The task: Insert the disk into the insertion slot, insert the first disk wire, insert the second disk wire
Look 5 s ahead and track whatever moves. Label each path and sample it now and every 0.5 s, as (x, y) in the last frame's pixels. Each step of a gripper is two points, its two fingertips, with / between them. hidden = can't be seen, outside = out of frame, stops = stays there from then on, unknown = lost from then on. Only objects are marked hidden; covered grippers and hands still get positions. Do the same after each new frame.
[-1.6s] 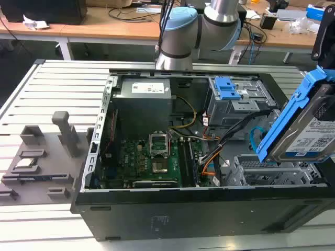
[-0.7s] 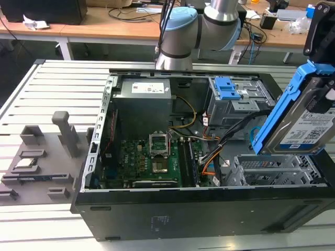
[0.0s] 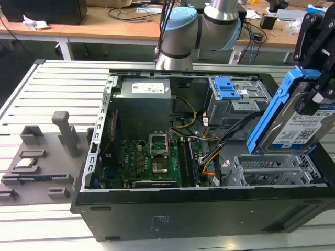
hard disk in blue caddy: (300, 112) (296, 117) (293, 121) (291, 124) (288, 127) (286, 131) (284, 134) (282, 137) (279, 141) (277, 144) (274, 150)
black two-finger gripper: (305, 112)/(301, 105) (301, 118)/(298, 110) (299, 122)/(296, 115) (296, 125)/(293, 118) (293, 128)/(290, 121) (290, 132)/(288, 124) (288, 135)/(285, 128) (285, 139)/(283, 132) (283, 142)/(280, 135) (280, 145)/(278, 139) (278, 147)/(276, 141)

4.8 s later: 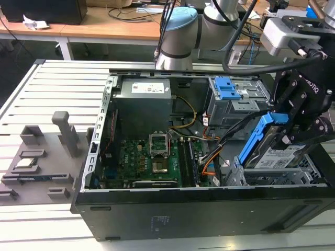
hard disk in blue caddy: (276, 146) (271, 155) (266, 164) (262, 173) (260, 177) stops
black two-finger gripper: (278, 147)/(276, 141) (278, 147)/(275, 140) (277, 146)/(274, 138) (276, 145)/(272, 137) (275, 144)/(272, 136) (275, 143)/(272, 136) (275, 143)/(272, 136) (276, 144)/(272, 136) (277, 145)/(274, 137) (281, 143)/(278, 136) (282, 138)/(279, 132)

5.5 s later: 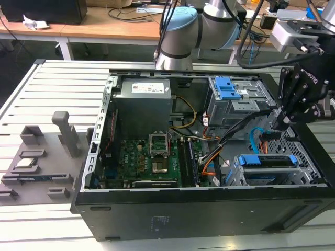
black two-finger gripper: (279, 130)/(277, 126) (278, 133)/(275, 127) (279, 136)/(273, 125) (277, 139)/(273, 129) (276, 140)/(273, 131) (276, 139)/(273, 133) (275, 138)/(274, 134) (275, 138)/(274, 134) (275, 140)/(274, 136) (276, 142)/(274, 138) (277, 146)/(276, 142)

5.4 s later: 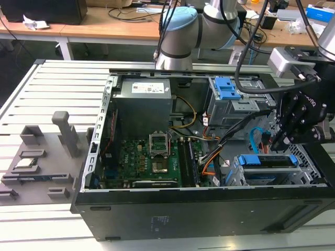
black two-finger gripper: (278, 150)/(277, 145) (279, 152)/(278, 148) (280, 154)/(279, 150) (281, 156)/(279, 152) (282, 158)/(280, 153) (283, 156)/(281, 150) (285, 154)/(282, 147) (286, 152)/(283, 145) (288, 151)/(283, 142) (290, 148)/(285, 138) (291, 145)/(286, 135)

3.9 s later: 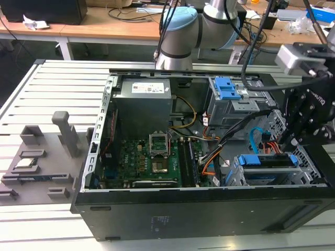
black two-finger gripper: (287, 151)/(283, 142) (289, 148)/(284, 139) (291, 145)/(286, 136) (293, 143)/(287, 132) (294, 140)/(288, 129) (294, 138)/(287, 127) (291, 138)/(284, 126) (288, 137)/(282, 125) (286, 137)/(279, 124) (282, 137)/(275, 125) (278, 138)/(271, 126)

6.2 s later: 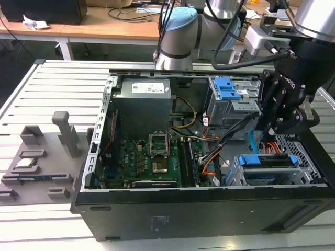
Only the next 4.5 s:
blue SATA data cable: (256, 138) (256, 138) (256, 138) (256, 138) (257, 140) (258, 142) (260, 144) stops
black two-finger gripper: (267, 141)/(262, 129) (266, 140)/(263, 132) (265, 140)/(263, 134) (265, 140)/(263, 134) (266, 144)/(264, 139) (268, 149)/(267, 144) (271, 154)/(269, 149) (271, 155)/(270, 150) stops

